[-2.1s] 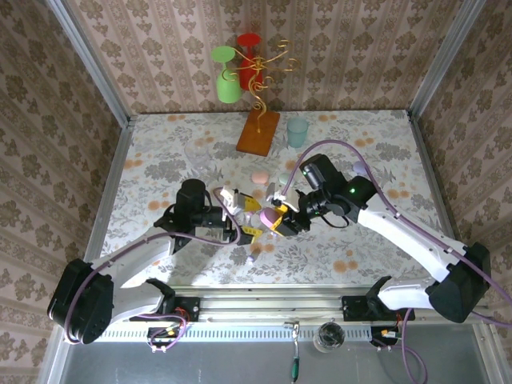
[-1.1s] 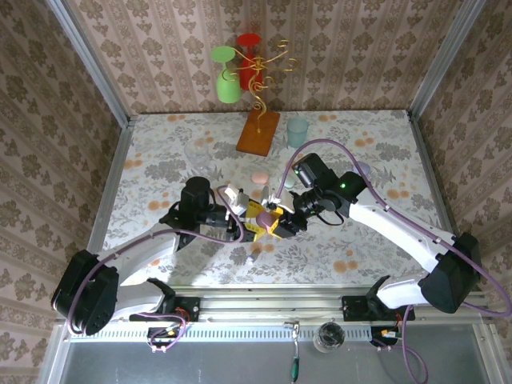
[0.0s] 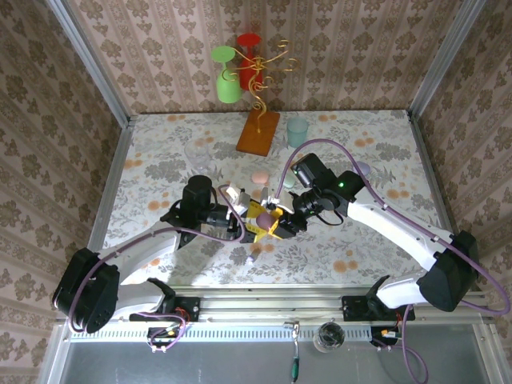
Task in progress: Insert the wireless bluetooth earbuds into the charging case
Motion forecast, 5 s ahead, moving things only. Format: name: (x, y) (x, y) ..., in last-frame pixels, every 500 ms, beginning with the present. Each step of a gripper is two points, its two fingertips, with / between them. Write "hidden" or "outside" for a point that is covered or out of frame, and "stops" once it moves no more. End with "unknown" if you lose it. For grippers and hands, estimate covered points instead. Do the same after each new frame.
purple charging case: (266, 220) (266, 220) (266, 216) (267, 214) (266, 211) (263, 201) (260, 195) stops
robot's left gripper: (268, 216)/(266, 232) (268, 221)/(267, 231) (267, 216)/(266, 225) (266, 214)/(265, 223) (265, 212)/(264, 221) (262, 201)/(262, 211) (259, 195)/(260, 204) (260, 197)/(261, 206) (261, 193)/(262, 210) (261, 192)/(263, 210) (264, 196)/(265, 213)
robot's right gripper: (270, 232)/(270, 222) (271, 233)/(271, 223) (270, 227)/(273, 209) (274, 216)/(279, 199) (273, 211)/(279, 194) (273, 208)/(281, 184) (273, 196)/(281, 178) (265, 193)/(266, 188) stops

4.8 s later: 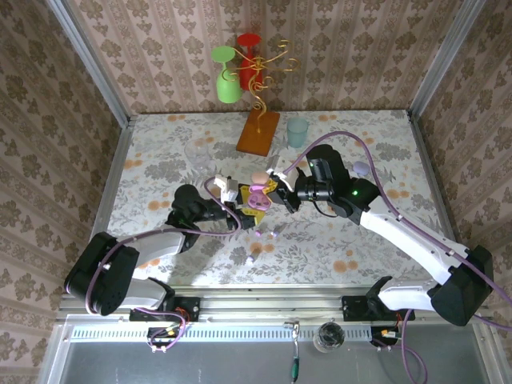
purple charging case: (259, 198) (260, 198) (260, 198) (251, 190) (243, 181) (234, 172) (221, 167) (214, 165) (215, 167) (216, 170) (218, 173)
robot's left gripper: (263, 195)/(265, 212) (264, 197)/(265, 213) (265, 200)/(266, 211) (265, 199)/(266, 209) (259, 191)/(261, 201) (240, 175)/(244, 184) (221, 164)/(227, 171) (218, 168)/(224, 176) (220, 172)/(226, 180) stops
robot's right gripper: (264, 191)/(264, 189) (264, 192)/(265, 190) (264, 192)/(265, 190) (263, 196)/(269, 182) (285, 187)/(302, 172) (283, 205)/(299, 203) (255, 213)/(267, 212) (245, 209)/(255, 209) (246, 210)/(254, 211) (245, 212)/(251, 213) (244, 211)/(248, 212)

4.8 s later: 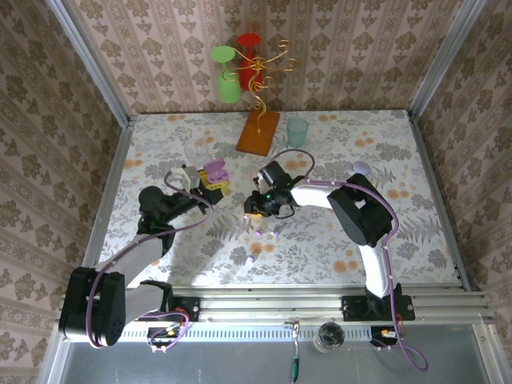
purple charging case: (216, 171) (221, 175) (228, 181) (234, 185) (241, 187) (247, 187) (254, 193) (254, 192) (254, 191) (242, 186) (224, 175)
purple earbud: (247, 216) (256, 214) hidden hidden hidden hidden hidden hidden (249, 194) (238, 190) (220, 180)
robot's left gripper: (221, 173)/(227, 181) (223, 175)/(229, 183) (232, 184)/(237, 193) (236, 187)/(241, 196) (242, 190)/(247, 198) (249, 190)/(253, 199) (256, 196)/(259, 205) (257, 197)/(259, 206) (257, 196)/(259, 205) (249, 190)/(253, 199) (224, 176)/(230, 183)
robot's right gripper: (245, 212)/(250, 213) (249, 210)/(253, 211) (280, 209)/(284, 209) (294, 209)/(299, 208) (294, 206)/(299, 205) (279, 195)/(284, 193) (262, 190)/(267, 188) (259, 194)/(263, 192) (254, 197)/(262, 193) (262, 190)/(274, 184) (262, 204)/(276, 201)

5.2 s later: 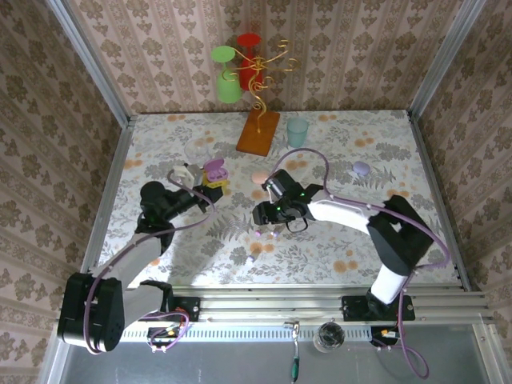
purple charging case: (215, 170) (212, 169) (213, 170) (214, 171) (215, 171) (216, 172) (216, 172) (217, 173) (228, 180) (239, 187) (250, 194)
purple earbud: (258, 233) (258, 233) (258, 233) hidden hidden (257, 237) (257, 239) (257, 242) (257, 227) (257, 212) (258, 197)
robot's left gripper: (219, 172)/(226, 180) (215, 171)/(222, 177) (217, 173)/(224, 180) (217, 173)/(225, 180) (219, 175)/(226, 182) (220, 175)/(226, 182) (220, 176)/(227, 183) (221, 177)/(227, 183) (227, 177)/(234, 185) (242, 188)/(248, 197) (251, 191)/(256, 201)
robot's right gripper: (256, 218)/(270, 217) (242, 221)/(253, 220) (246, 226)/(256, 225) (251, 236)/(261, 234) (251, 232)/(261, 230) (248, 233)/(256, 230) (250, 237)/(256, 235) (253, 240)/(258, 238) (259, 233)/(262, 231) (268, 200)/(272, 199) (259, 192)/(263, 191)

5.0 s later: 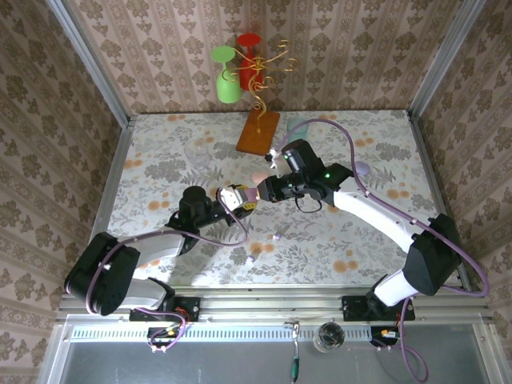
purple charging case: (250, 194) (247, 189) (246, 190) (248, 194) (251, 199) (252, 200) (252, 200) (252, 197) (252, 184) (249, 176) (249, 179)
purple earbud: hidden hidden hidden hidden hidden hidden (247, 202) (248, 200) (248, 189) (245, 181) (245, 184)
purple earbud: (258, 197) (278, 211) (295, 225) stops
robot's left gripper: (251, 191)/(256, 201) (243, 184)/(249, 192) (247, 186)/(252, 195) (250, 194)/(254, 203) (254, 200)/(257, 209) (255, 202)/(258, 211) (255, 202)/(257, 212) (255, 200)/(258, 209) (255, 187)/(259, 196) (252, 180)/(257, 187) (253, 181)/(257, 189)
robot's right gripper: (259, 192)/(263, 191) (281, 198)/(285, 198) (292, 224)/(301, 225) (283, 204)/(305, 197) (261, 215)/(275, 190) (258, 210)/(272, 186) (261, 193)/(278, 173) (262, 187)/(281, 169) (301, 184)/(320, 185) (297, 215)/(311, 220) (292, 220)/(302, 223)

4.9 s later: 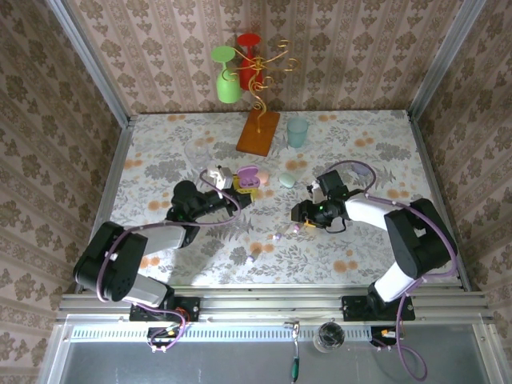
purple charging case: (249, 177) (248, 186) (250, 192) (253, 193) (257, 195) (261, 197) (264, 199) (266, 199) (268, 200) (268, 196) (268, 194)
purple earbud: (245, 182) (245, 192) (246, 197) (250, 198) hidden hidden hidden hidden hidden hidden hidden
purple earbud: (297, 228) (295, 230) (294, 230) (290, 216) hidden hidden hidden hidden hidden hidden hidden
robot's left gripper: (252, 180)/(257, 188) (252, 191)/(256, 198) (253, 195)/(257, 203) (255, 195)/(261, 203) (264, 195)/(269, 204) (268, 198)/(273, 207) (268, 198)/(273, 207) (271, 201)/(275, 211) (270, 198)/(275, 208) (272, 194)/(276, 203) (272, 190)/(276, 200)
robot's right gripper: (292, 218)/(304, 222) (291, 223)/(299, 225) (292, 226)/(296, 227) (292, 211)/(295, 211) (269, 193)/(272, 192) (264, 196)/(267, 196) (260, 197)/(269, 195) (271, 186)/(277, 185) (272, 194)/(279, 193) (272, 196)/(281, 201) (270, 192)/(271, 195)

